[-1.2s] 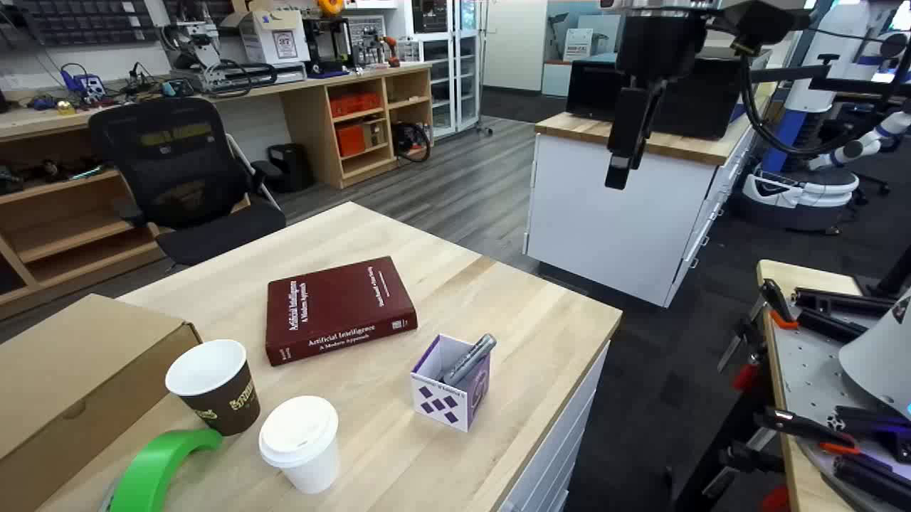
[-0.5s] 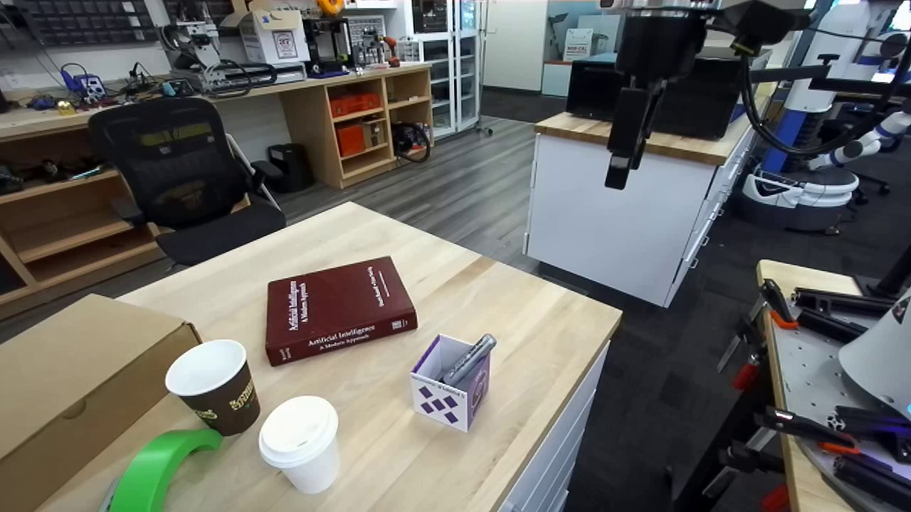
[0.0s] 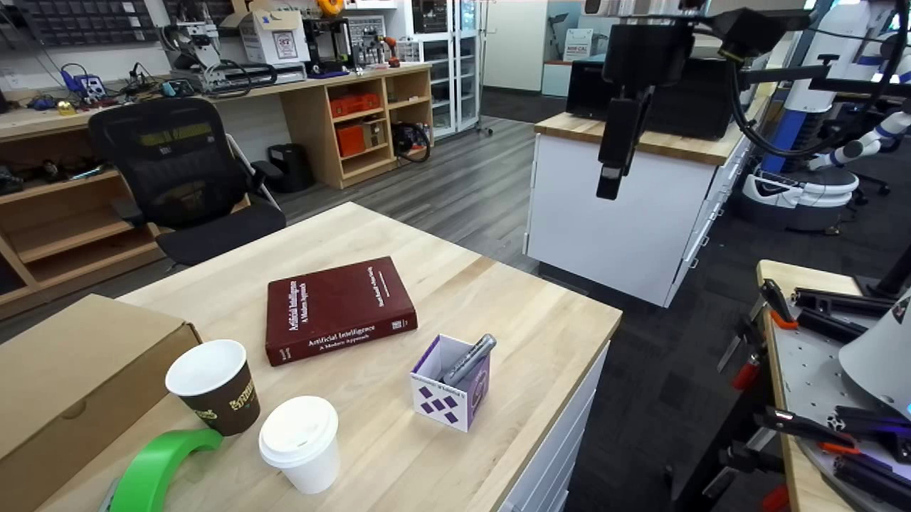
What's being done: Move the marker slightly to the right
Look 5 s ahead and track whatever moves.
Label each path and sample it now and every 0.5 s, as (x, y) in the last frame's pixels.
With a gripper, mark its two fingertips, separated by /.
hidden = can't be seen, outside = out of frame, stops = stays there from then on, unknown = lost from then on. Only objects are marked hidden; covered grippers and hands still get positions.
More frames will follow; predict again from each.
gripper: (617, 173)/(605, 195) (573, 193)/(565, 224) (531, 233)/(526, 269) (516, 251)/(511, 289) (511, 257)/(504, 295) (494, 294)/(485, 331) (486, 314)/(477, 351) (484, 326)/(476, 362) (487, 328)/(478, 365) (486, 340)/(480, 364) (485, 349)/(482, 358)

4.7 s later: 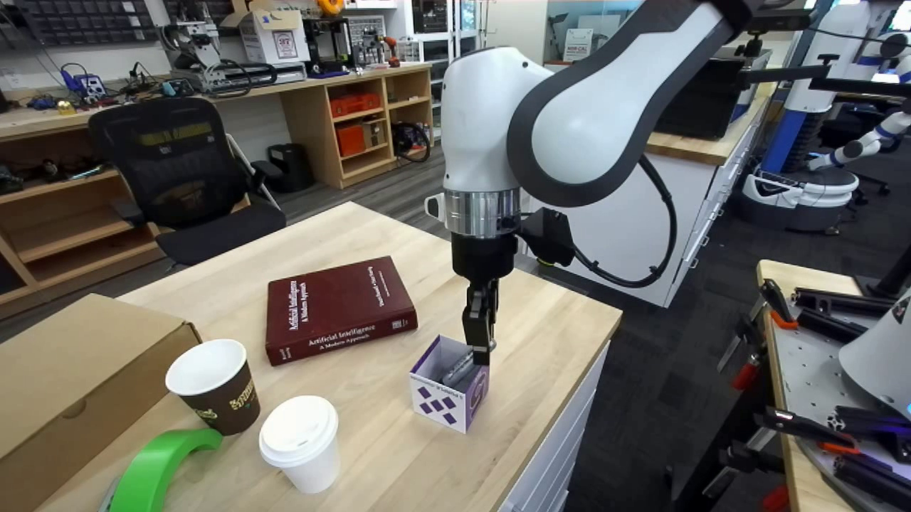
gray marker with black cap: (460, 370) (460, 363) (481, 339) (488, 302) (492, 276) (490, 274) (488, 288) (494, 310) (510, 323) (521, 336) (524, 343)
gripper: (485, 346)/(481, 361) (487, 346)/(485, 355) (514, 319)/(513, 329) (525, 282)/(524, 291) (527, 260)/(524, 268) (519, 262)/(514, 269) (511, 281)/(504, 287) (520, 308)/(514, 316) (546, 323)/(543, 332) (554, 325)/(550, 342) (549, 311)/(540, 345)

